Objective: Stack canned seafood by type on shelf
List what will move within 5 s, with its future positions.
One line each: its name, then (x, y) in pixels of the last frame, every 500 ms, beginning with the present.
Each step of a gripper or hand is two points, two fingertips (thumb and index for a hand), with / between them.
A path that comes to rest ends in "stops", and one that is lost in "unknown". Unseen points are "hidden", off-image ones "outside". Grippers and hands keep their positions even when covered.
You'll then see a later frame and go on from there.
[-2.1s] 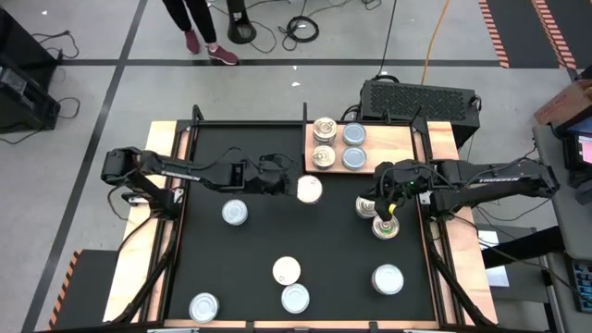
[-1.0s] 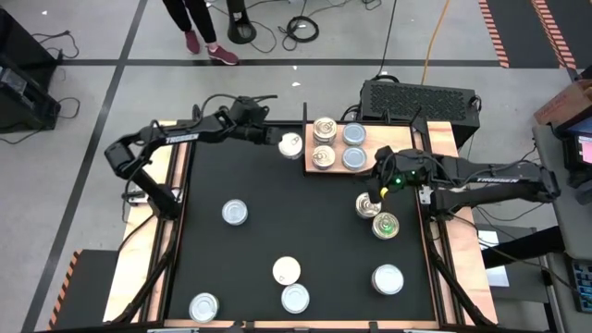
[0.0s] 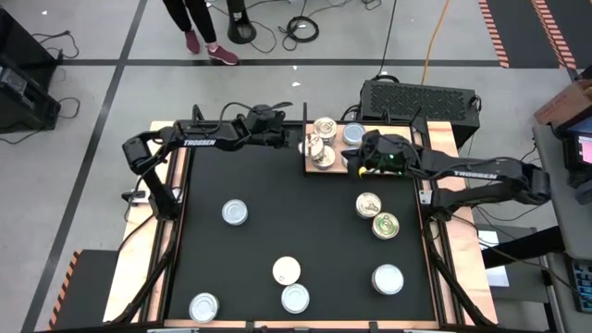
gold pull-tab can: (311, 147) (315, 152) (316, 154) (317, 153) (317, 152) (319, 153) (320, 154) (321, 153) stops
robot's left gripper: (301, 141)/(301, 141) (304, 145)/(304, 145) (306, 147)/(306, 147) (308, 144)/(308, 144) (308, 144)/(308, 144) (308, 146)/(310, 146) (306, 142)/(309, 143) (302, 141)/(305, 142) (291, 135)/(293, 136) (293, 139)/(296, 141) (272, 157)/(274, 160)
robot's right gripper: (341, 152)/(341, 152) (333, 150)/(333, 150) (326, 147)/(326, 147) (322, 147)/(322, 147) (323, 148)/(323, 148) (328, 148)/(328, 148) (331, 148)/(331, 148) (332, 148)/(332, 148) (334, 144)/(334, 144) (335, 142)/(335, 142) (335, 148)/(335, 148)

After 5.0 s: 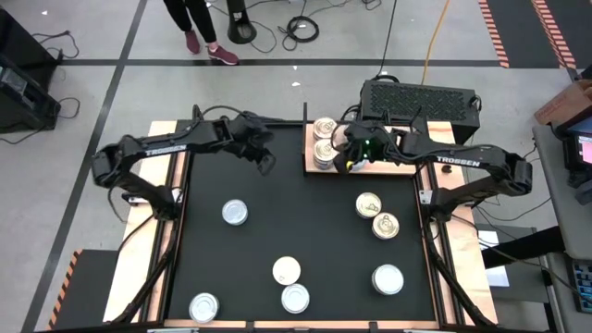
gold pull-tab can: (287, 271) (287, 271) (287, 271) (287, 271) (287, 271) (287, 271) (287, 271) (287, 271) (291, 276) (297, 277) (307, 267)
robot's left gripper: (272, 157)/(274, 160) (264, 163)/(266, 166) (282, 183)/(283, 186) (283, 213)/(284, 217) (277, 252)/(277, 257) (283, 264)/(284, 268) (285, 257)/(286, 262) (291, 255)/(293, 264) (293, 263)/(294, 271) (294, 261)/(294, 262) (312, 250)/(312, 250)
robot's right gripper: (335, 148)/(335, 148) (327, 168)/(327, 168) (332, 201)/(332, 201) (345, 235)/(345, 235) (341, 262)/(341, 262) (325, 285)/(325, 285) (324, 290)/(324, 290) (333, 290)/(333, 290) (341, 293)/(341, 293) (345, 293)/(345, 293) (356, 283)/(356, 283)

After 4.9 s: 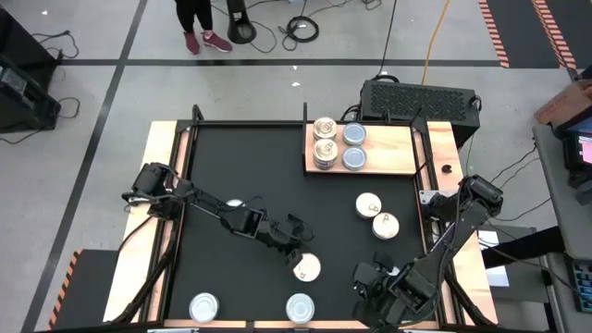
gold pull-tab can: (306, 267) (308, 267) (308, 268) (307, 269) (310, 266) (326, 251) (341, 223) (345, 200) (360, 203) stops
hand on the right: outside outside outside outside outside outside outside outside outside (191, 5)/(187, 7) (202, 14)/(198, 18)
robot's left gripper: (308, 251)/(308, 251) (306, 253)/(306, 256) (302, 252)/(304, 260) (301, 254)/(303, 261) (305, 254)/(305, 254) (320, 245)/(320, 245) (336, 210)/(336, 210) (335, 190)/(335, 190) (349, 196)/(349, 196) (354, 196)/(354, 196) (354, 194)/(354, 194)
robot's right gripper: (355, 284)/(355, 284) (357, 282)/(357, 282) (357, 282)/(357, 282) (357, 281)/(357, 281) (357, 281)/(357, 281) (364, 267)/(364, 267) (381, 216)/(381, 216) (383, 197)/(383, 196) (374, 207)/(379, 205) (378, 206)/(385, 205) (375, 202)/(382, 201)

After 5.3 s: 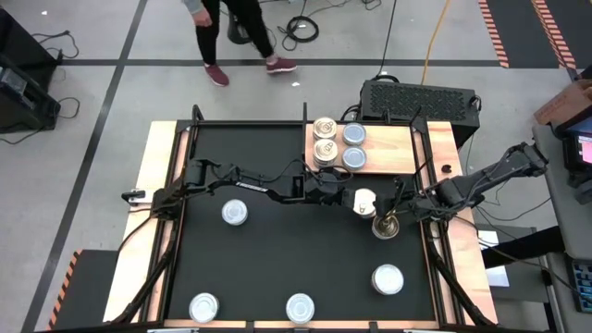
gold pull-tab can: (364, 203) (364, 203) (364, 204) (366, 202) (368, 200) (370, 198) (370, 199) (368, 199) (367, 194) (366, 186) (374, 178)
hand on the right: (210, 20)/(206, 26) (282, 12)/(277, 19) (332, 6)/(325, 11) (377, 11)/(370, 17) (422, 16)/(415, 23) (458, 20)/(450, 28) outside outside outside outside outside
robot's left gripper: (354, 194)/(354, 194) (354, 194)/(354, 194) (354, 202)/(357, 203) (359, 201)/(362, 203) (359, 196)/(362, 198) (351, 185)/(352, 186) (341, 179)/(342, 181) (323, 174)/(324, 176) (323, 178)/(324, 179) stops
robot's right gripper: (374, 203)/(381, 203) (374, 204)/(379, 204) (374, 203)/(376, 202) (377, 201)/(379, 201) (382, 199)/(383, 199) (384, 191)/(384, 191) (382, 193)/(386, 194) (376, 197)/(386, 199) (378, 194)/(378, 194) (381, 183)/(381, 184) (390, 169)/(390, 169)

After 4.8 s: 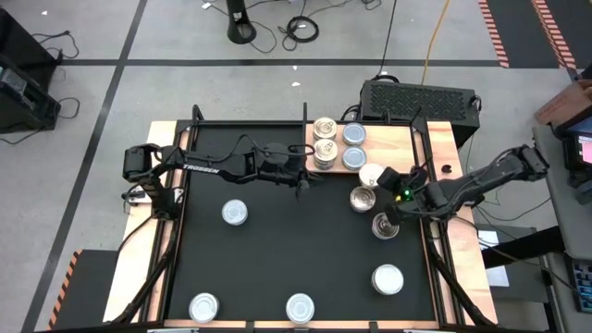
gold pull-tab can: (372, 177) (378, 179) (390, 194) (397, 199) (398, 199) (398, 199) (397, 198) (397, 197) (396, 196) (383, 177) (371, 158)
robot's right gripper: (386, 174)/(386, 174) (396, 160)/(396, 160) (383, 158)/(383, 158) (377, 177)/(377, 177) (392, 185)/(393, 181) (392, 192)/(398, 172) (402, 203)/(408, 183) (397, 202)/(402, 189) (397, 195)/(401, 187) (385, 164)/(394, 163) (375, 159)/(383, 162)

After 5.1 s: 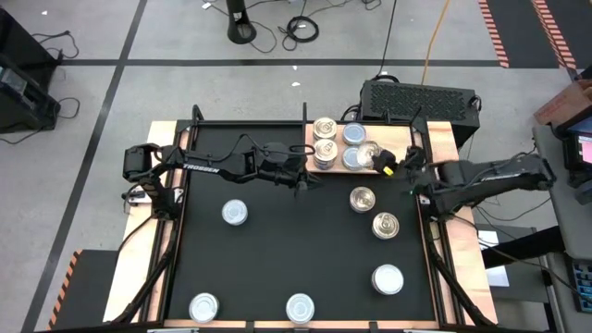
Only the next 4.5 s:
gold pull-tab can: (368, 154) (377, 157) (387, 150) (386, 152) stops
robot's right gripper: (374, 159)/(380, 163) (381, 160)/(384, 166) (388, 153)/(391, 159) (386, 154)/(390, 162) (383, 154)/(390, 166) (376, 153)/(386, 165) (367, 158)/(382, 164) (377, 154)/(378, 154) stops

